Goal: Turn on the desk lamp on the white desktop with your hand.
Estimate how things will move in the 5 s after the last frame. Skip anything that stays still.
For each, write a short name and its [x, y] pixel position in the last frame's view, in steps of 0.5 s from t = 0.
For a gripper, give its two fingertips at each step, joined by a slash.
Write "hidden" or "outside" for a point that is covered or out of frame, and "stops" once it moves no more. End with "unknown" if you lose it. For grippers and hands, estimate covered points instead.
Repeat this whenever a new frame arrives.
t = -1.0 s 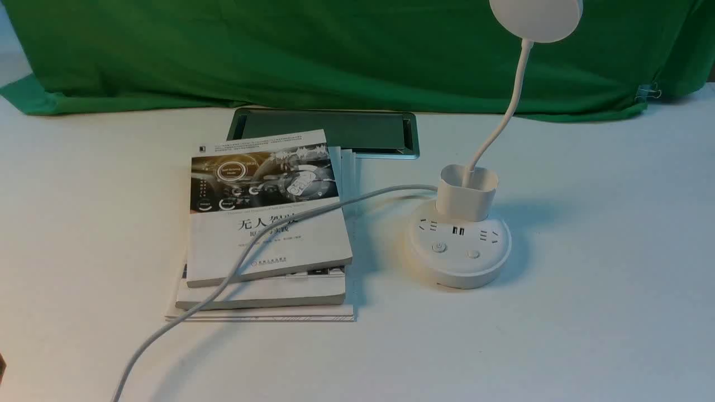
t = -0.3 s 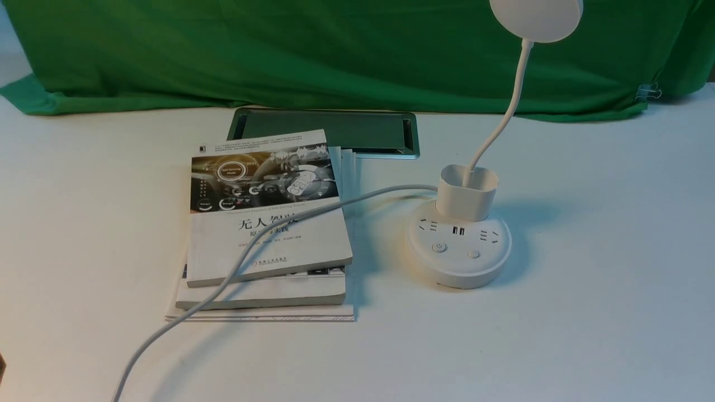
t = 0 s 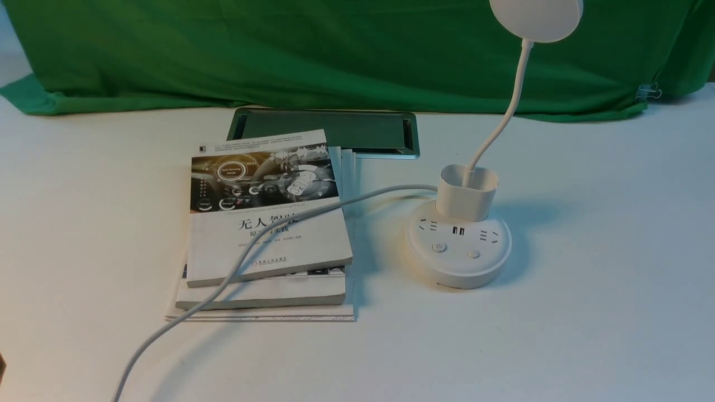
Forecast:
robot's right gripper: outside outside outside outside [657, 149]/[660, 147] [511, 247]/[513, 245] [475, 253]/[477, 252] [471, 247]/[473, 246] [473, 254]/[474, 253] [535, 197]/[537, 195] [681, 259]/[685, 257]

